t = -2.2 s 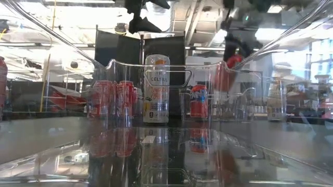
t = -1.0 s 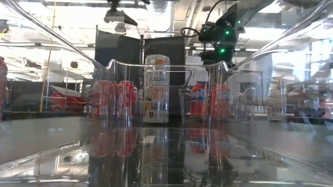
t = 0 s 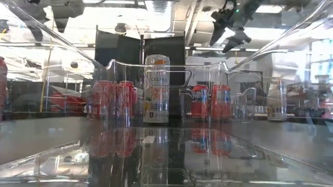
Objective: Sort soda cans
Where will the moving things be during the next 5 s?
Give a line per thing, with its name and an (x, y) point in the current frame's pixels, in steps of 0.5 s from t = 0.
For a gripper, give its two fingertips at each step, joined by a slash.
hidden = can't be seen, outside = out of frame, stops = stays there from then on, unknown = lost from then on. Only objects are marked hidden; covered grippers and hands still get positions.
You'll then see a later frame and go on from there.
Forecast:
orange Fanta can: (1, 89) (1, 89) (2, 90) (24, 83) (74, 63) (111, 71) (148, 78) (179, 88) (186, 98) (190, 99) (190, 99)
robot's left gripper: (38, 42)/(58, 33) outside/(12, 54) outside/(0, 79) (7, 82)/(25, 80) (73, 61)/(88, 54) (124, 55)/(135, 48) (164, 60)/(174, 53) (180, 85)/(190, 80) (190, 91)/(200, 86) (193, 71)/(200, 63) (186, 31)/(190, 19)
robot's right gripper: (209, 44)/(221, 52) (202, 44)/(214, 52) (201, 43)/(212, 51) (200, 42)/(212, 51) (206, 35)/(217, 45) (225, 42)/(235, 51) (245, 49)/(256, 55) (242, 38)/(251, 50) (235, 43)/(244, 55) (225, 33)/(231, 46) (196, 54)/(200, 61)

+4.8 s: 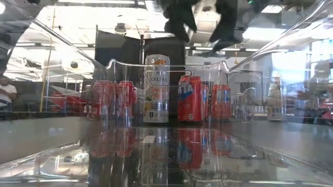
orange Fanta can: (190, 99) (190, 99) (190, 99) (189, 100) (192, 105) (195, 109) (206, 110) (215, 110) (211, 111) (200, 65) (194, 22)
robot's left gripper: (190, 41)/(195, 30) (170, 32)/(174, 21) (141, 40)/(146, 28) (139, 41)/(146, 28) (139, 41)/(146, 29) (139, 41)/(146, 29) (138, 42)/(145, 30) (135, 43)/(142, 32) (136, 42)/(143, 32) (145, 36)/(152, 24) (175, 0)/outside
robot's right gripper: (209, 41)/(212, 50) (193, 69)/(196, 74) (185, 75)/(189, 79) (185, 85)/(188, 89) (188, 70)/(193, 75) (204, 66)/(198, 72) (207, 107)/(189, 99) (226, 106)/(205, 102) (223, 120)/(206, 117) (200, 69)/(196, 73) outside/(193, 12)

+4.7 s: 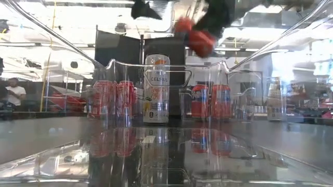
orange Fanta can: (195, 37) (194, 11) hidden hidden hidden (184, 14) (183, 14) (187, 20) (196, 31) (205, 65) (205, 86)
robot's left gripper: (164, 18)/(169, 1) outside outside outside outside (182, 24)/(186, 15) (177, 31)/(179, 24) (175, 34)/(177, 26) (162, 46)/(168, 39) (153, 53)/(161, 45) (156, 51)/(164, 44)
robot's right gripper: (192, 30)/(192, 39) outside/(191, 1) outside outside outside outside/(201, 6) outside/(187, 15) outside/(184, 16) (191, 14)/(193, 27) (206, 62)/(211, 67) (201, 80)/(205, 82)

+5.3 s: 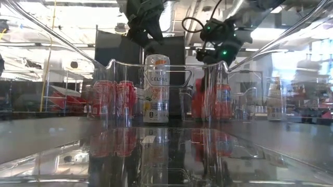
robot's left gripper: (155, 52)/(163, 45) (155, 52)/(163, 44) (138, 44)/(147, 33) (60, 34)/(69, 18) outside outside outside outside outside outside outside
robot's right gripper: (199, 91)/(203, 92) (196, 88)/(201, 90) (197, 46)/(204, 55) (199, 33)/(207, 44) (199, 36)/(205, 46) (202, 49)/(207, 58) (200, 43)/(204, 55) (197, 31)/(202, 50) (198, 19)/(205, 43) (198, 18)/(205, 42) (199, 13)/(206, 34)

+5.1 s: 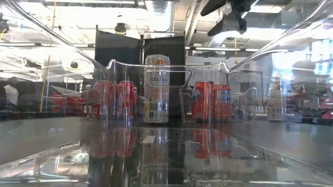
orange Fanta can: hidden (65, 16) (159, 25) (183, 59) (167, 92) (166, 95) (159, 98) (154, 99) stops
tall white Celsius can: (157, 89) (157, 89) (157, 89) (156, 89) (151, 88) (145, 88) stops
robot's left gripper: outside outside (162, 18)/outside (179, 62)/(187, 54) (162, 88)/(162, 86) (164, 88)/(162, 86) (162, 83)/(162, 80) (162, 35)/(166, 27) (144, 18)/(149, 10) (136, 21)/(141, 13) (136, 21)/(141, 13)
robot's right gripper: (201, 13)/(208, 34) (216, 29)/(224, 43) (224, 38)/(233, 46) (232, 48)/(240, 53) (223, 39)/(232, 48) (217, 30)/(226, 42) (217, 29)/(225, 41) (192, 27)/(197, 41) (160, 58)/(164, 66) (148, 73)/(155, 80) (150, 83)/(156, 88)

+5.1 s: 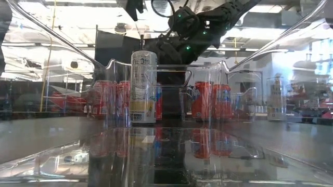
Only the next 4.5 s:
orange Fanta can: (151, 99) (151, 99) (153, 99) (156, 99) (150, 99) (147, 99) hidden hidden (166, 79) (186, 57)
robot's right gripper: (148, 81)/(154, 86) (146, 78)/(152, 84) (147, 81)/(152, 85) (161, 82)/(165, 86) (153, 81)/(158, 87) (142, 68)/(149, 76) (133, 78)/(141, 84) (138, 89)/(143, 92) (156, 49)/(160, 56) (200, 53)/(204, 60)

